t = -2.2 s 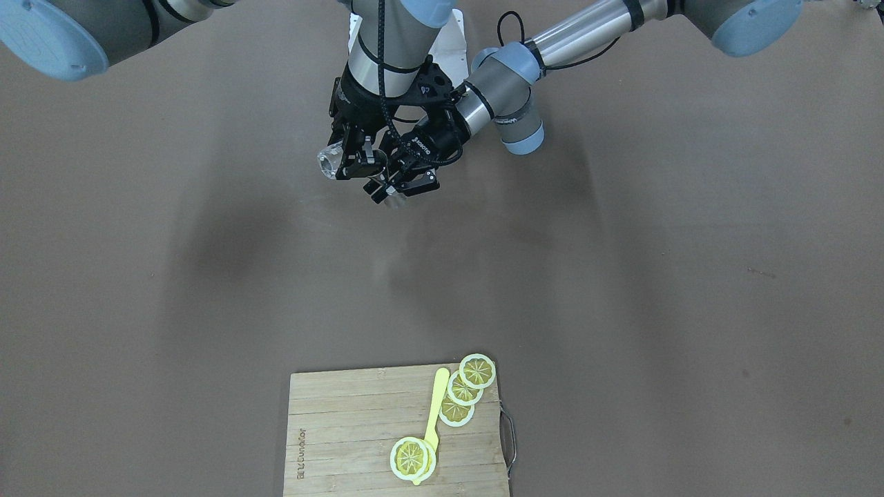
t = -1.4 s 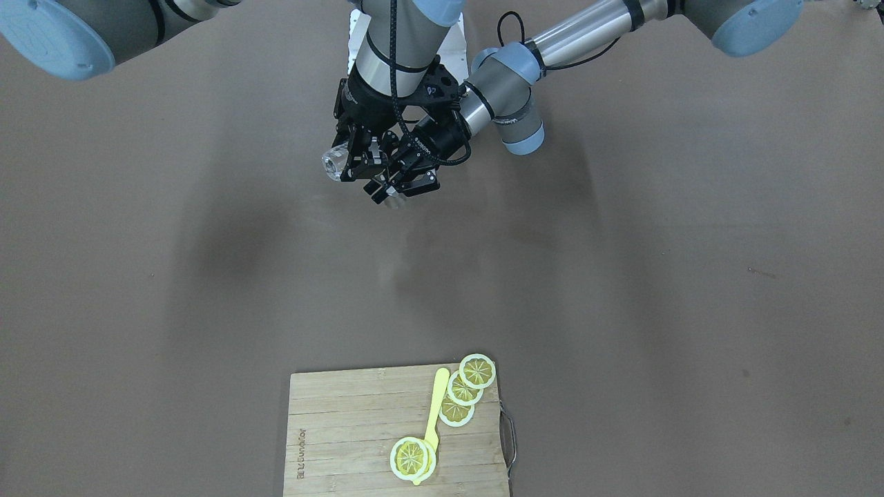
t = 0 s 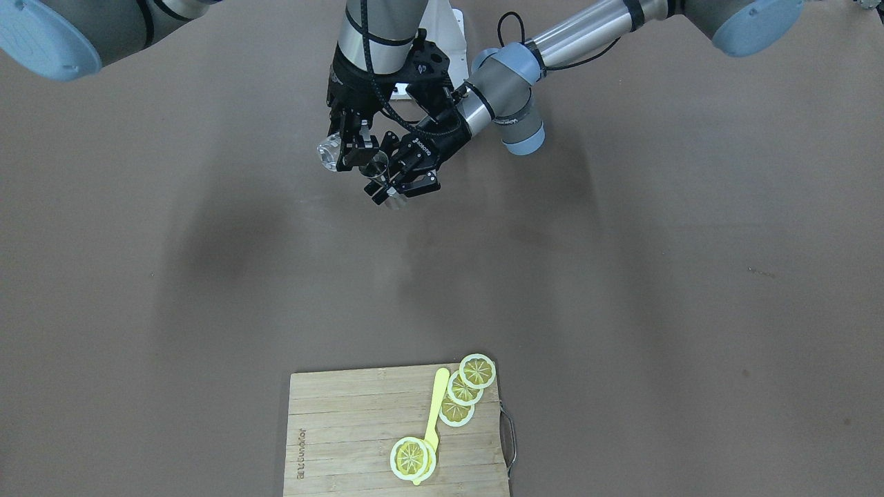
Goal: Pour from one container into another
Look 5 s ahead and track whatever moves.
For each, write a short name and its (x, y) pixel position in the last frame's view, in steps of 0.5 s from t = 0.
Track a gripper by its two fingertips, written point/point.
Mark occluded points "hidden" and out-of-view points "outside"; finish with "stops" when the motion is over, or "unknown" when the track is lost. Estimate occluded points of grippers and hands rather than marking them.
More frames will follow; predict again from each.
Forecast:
small clear glass measuring cup: (340, 153) (309, 154) (257, 168) (202, 182) (169, 211) (138, 242) (115, 271) (102, 298) (105, 289) (107, 279) (112, 272)
steel double-cone jigger: (383, 179) (383, 179) (398, 194) (416, 211) (453, 232) (492, 254) (531, 271) (572, 283) (595, 281) (618, 279) (640, 278)
robot's left gripper: (374, 202)/(367, 194) (374, 203)/(367, 195) (380, 210)/(373, 202) (407, 238)/(399, 231) (459, 269)/(449, 262) (504, 293)/(493, 286) (543, 323)/(530, 317) (569, 318)/(556, 312) (594, 306)/(580, 300) (627, 312)/(612, 308) (642, 304)/(629, 301)
robot's right gripper: (336, 142)/(344, 168) (308, 143)/(314, 169) (269, 160)/(271, 188) (204, 182)/(199, 212) (162, 206)/(152, 237) (146, 246)/(130, 278) (138, 279)/(118, 310) (128, 292)/(109, 322) (125, 266)/(112, 295) (122, 260)/(115, 287) (132, 268)/(125, 294)

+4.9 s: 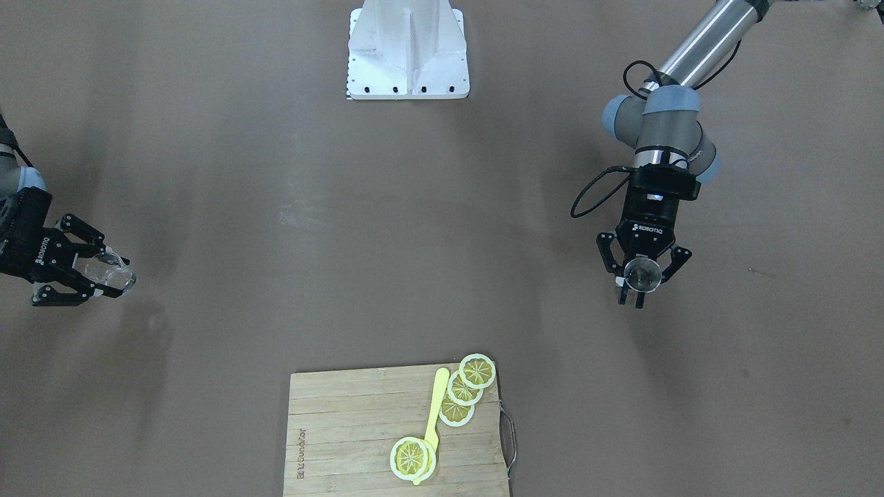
small clear glass measuring cup: (109, 272) (123, 273) (137, 274) (151, 275) stops
steel double-cone jigger: (637, 277) (652, 279) (666, 281) (681, 283) (688, 285) (694, 288) (698, 289) (701, 290) (705, 291) (710, 292) (714, 292)
robot's left gripper: (639, 306)/(625, 303) (665, 302)/(652, 300) (677, 307)/(664, 306) (682, 308)/(670, 308) (695, 311)/(683, 311) (702, 311)/(690, 313) (707, 313)/(695, 316) (711, 314)/(699, 317) (716, 313)/(704, 317) (725, 312)/(714, 317) (730, 311)/(720, 316)
robot's right gripper: (129, 266)/(122, 292) (151, 267)/(146, 292) (164, 264)/(161, 288) (164, 265)/(161, 290) (165, 266)/(161, 291) (160, 257)/(154, 301) (163, 255)/(155, 301) (146, 256)/(128, 307) (65, 282)/(17, 342) outside outside

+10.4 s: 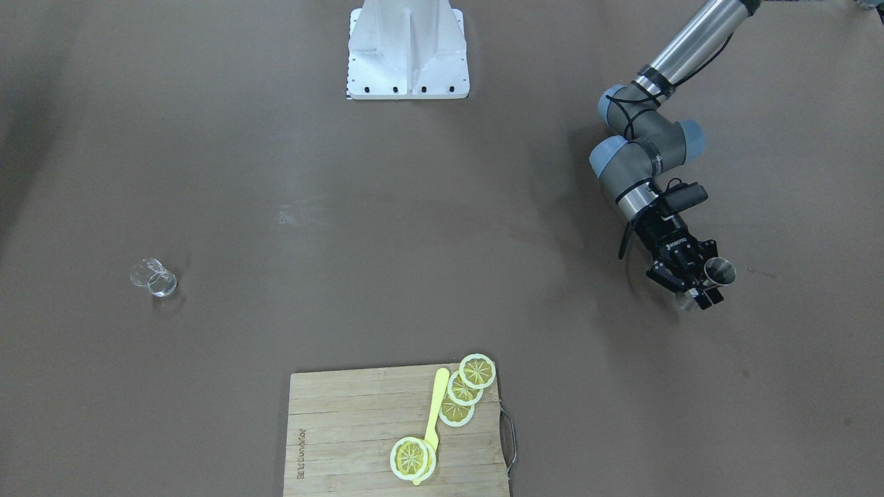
robot's left gripper: (719, 303)/(709, 308) (721, 301)/(706, 308) (725, 295)/(700, 307) (734, 279)/(693, 298) (736, 266)/(694, 285) (732, 265)/(689, 283) (735, 258)/(692, 276) (749, 234)/(704, 251) (750, 204)/(703, 220) (735, 177)/(682, 192) (690, 172)/(632, 191)

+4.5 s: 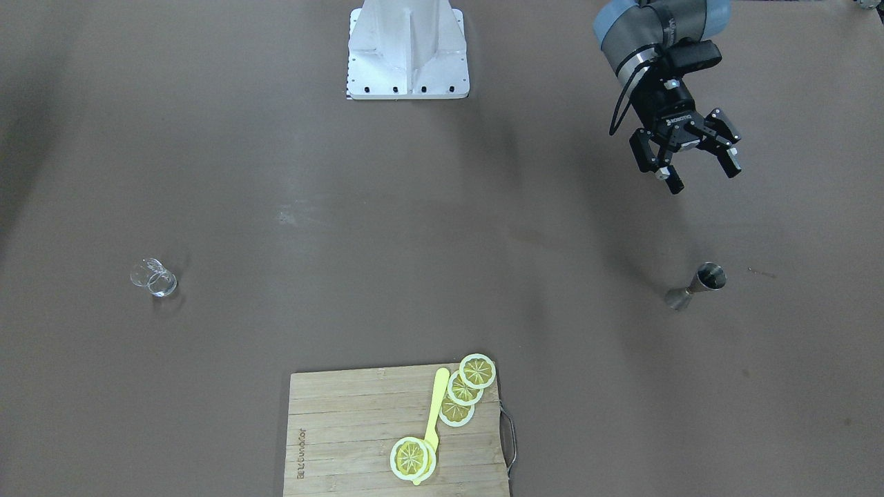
robot's left gripper: (736, 177)/(683, 193) (693, 172)/(634, 190) (665, 184)/(595, 207) (695, 253)/(614, 260) (750, 347)/(671, 332) outside/(821, 370) outside outside outside outside outside

